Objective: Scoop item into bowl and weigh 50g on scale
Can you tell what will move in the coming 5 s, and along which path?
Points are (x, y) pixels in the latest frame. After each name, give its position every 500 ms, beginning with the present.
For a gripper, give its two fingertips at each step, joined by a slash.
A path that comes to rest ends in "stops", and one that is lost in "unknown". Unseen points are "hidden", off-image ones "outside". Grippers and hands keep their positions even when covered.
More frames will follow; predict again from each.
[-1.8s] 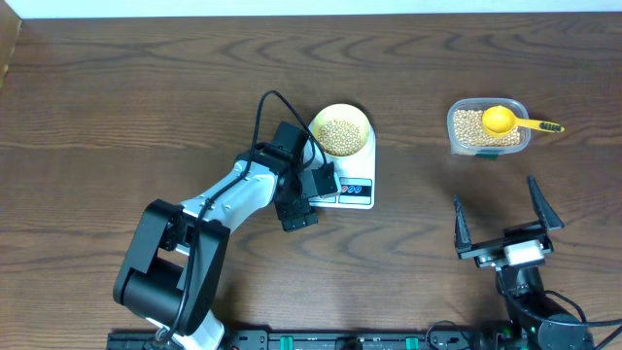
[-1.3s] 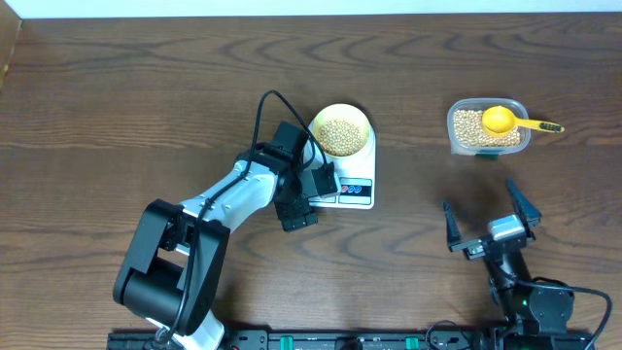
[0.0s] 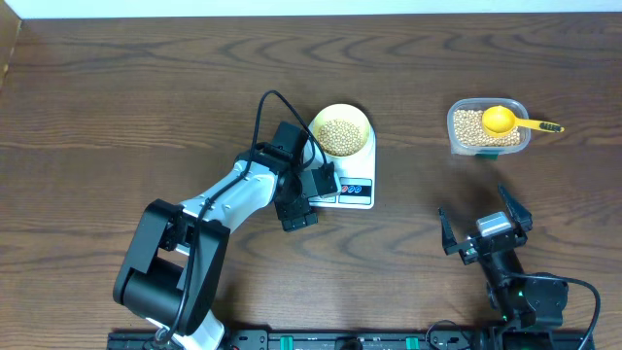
robot's right gripper: (441, 207)/(494, 187) (450, 199)/(507, 182) (474, 192)/(531, 192) stops

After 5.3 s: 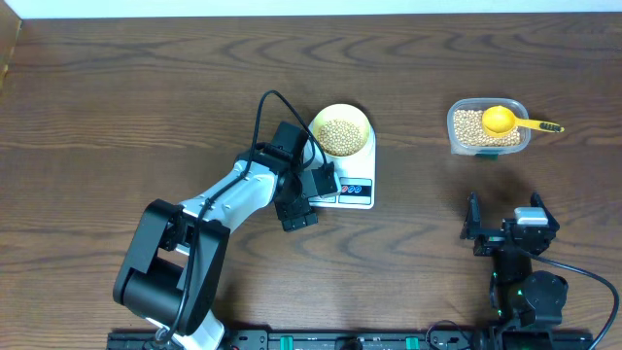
white digital scale: (341, 159) (341, 159) (341, 159) (341, 159) (342, 158) (349, 150) (354, 143) stops
yellow bowl of beans: (341, 130) (341, 130) (341, 130) (341, 130) (342, 129) (349, 124) (354, 121) stops
robot's left gripper: (302, 182)/(310, 222) (302, 182)/(310, 222) (302, 182)/(310, 222) (302, 183)/(311, 222) (306, 169)/(325, 204) (327, 127)/(357, 158) (291, 84)/(335, 114) (232, 75)/(288, 87) (204, 121)/(253, 124) (155, 173)/(200, 168) (164, 205)/(206, 192)

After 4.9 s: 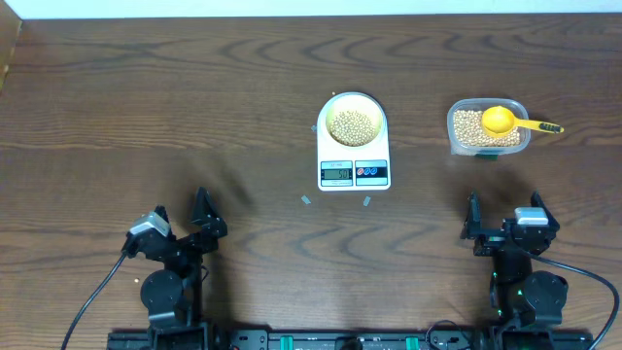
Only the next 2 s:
robot's left gripper: (162, 207)/(202, 191) (175, 201)/(223, 194) stops

